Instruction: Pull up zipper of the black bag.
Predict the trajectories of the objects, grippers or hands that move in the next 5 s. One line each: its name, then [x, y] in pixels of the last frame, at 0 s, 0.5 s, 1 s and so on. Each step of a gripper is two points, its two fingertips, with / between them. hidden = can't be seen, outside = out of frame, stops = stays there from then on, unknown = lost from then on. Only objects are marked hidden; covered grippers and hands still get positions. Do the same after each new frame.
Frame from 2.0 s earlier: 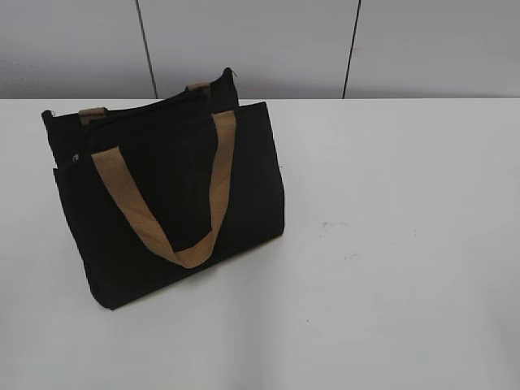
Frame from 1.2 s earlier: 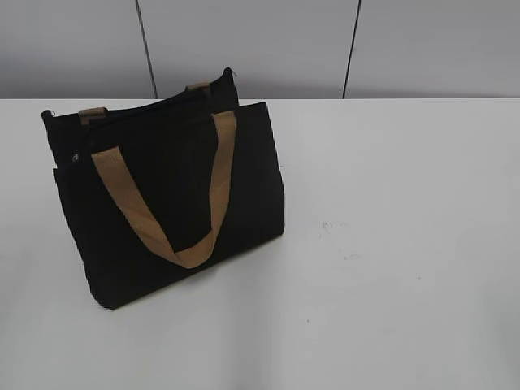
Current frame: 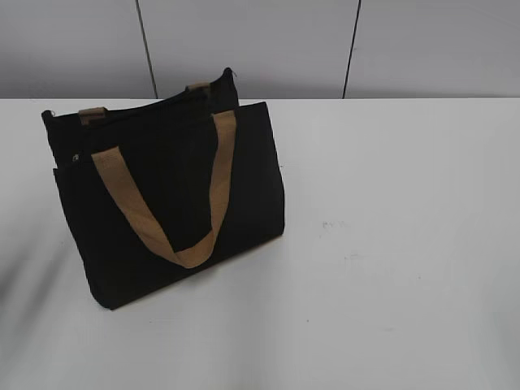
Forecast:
metal zipper pull with ring: [76, 158] [76, 158] [76, 159] [76, 158] [73, 150] [59, 131] [62, 124] [75, 124] [85, 124] stops
robot's left gripper: outside [8, 183]/[43, 187] [60, 219]/[92, 227] [78, 218]/[107, 228] [90, 211]/[98, 214] [76, 178]/[76, 178] [23, 122]/[23, 122] [24, 81]/[24, 82] [22, 65]/[23, 65] [24, 69]/[25, 69] [25, 70]/[25, 70]
robot's right gripper: outside outside outside outside outside outside outside outside [418, 216]/[436, 169] [200, 151]/[216, 118] [80, 166]/[101, 136]

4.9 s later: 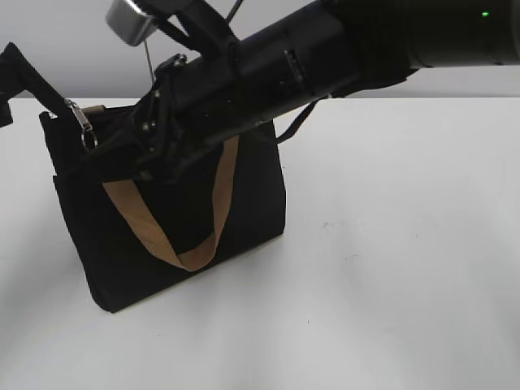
metal zipper pull with ring: [84, 126] [83, 125] [83, 125] [82, 125] [80, 124] [84, 123] [100, 122] [106, 123] [106, 125] [140, 114] [173, 102]
robot's left gripper: [25, 70]/[25, 70] [25, 70]/[25, 70] [25, 70]/[25, 70] [25, 70]/[25, 70] [26, 73]/[26, 73] [29, 80]/[29, 80] [34, 97]/[35, 97] outside outside stops
robot's right gripper: [92, 167]/[112, 137] [70, 143]/[96, 120] [69, 142]/[96, 122] [79, 141]/[90, 133] [89, 135]/[89, 135] [101, 125]/[101, 125] [130, 120]/[130, 120] [136, 121]/[136, 121] [137, 121]/[137, 121] [167, 106]/[167, 106] [198, 94]/[198, 94]

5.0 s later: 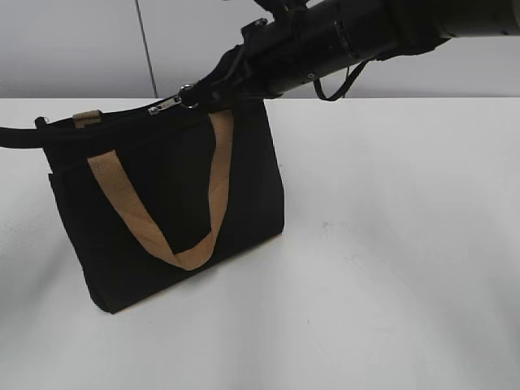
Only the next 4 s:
metal zipper pull with ring: [173, 102] [218, 87] [217, 92] [213, 100] stops
robot's left gripper: outside outside outside outside/[4, 238] outside outside outside stops
robot's right gripper: [198, 94]/[198, 94] [242, 80]/[242, 80] [232, 77]/[247, 69] [295, 123]/[319, 109] [381, 184]/[411, 164] outside outside stops

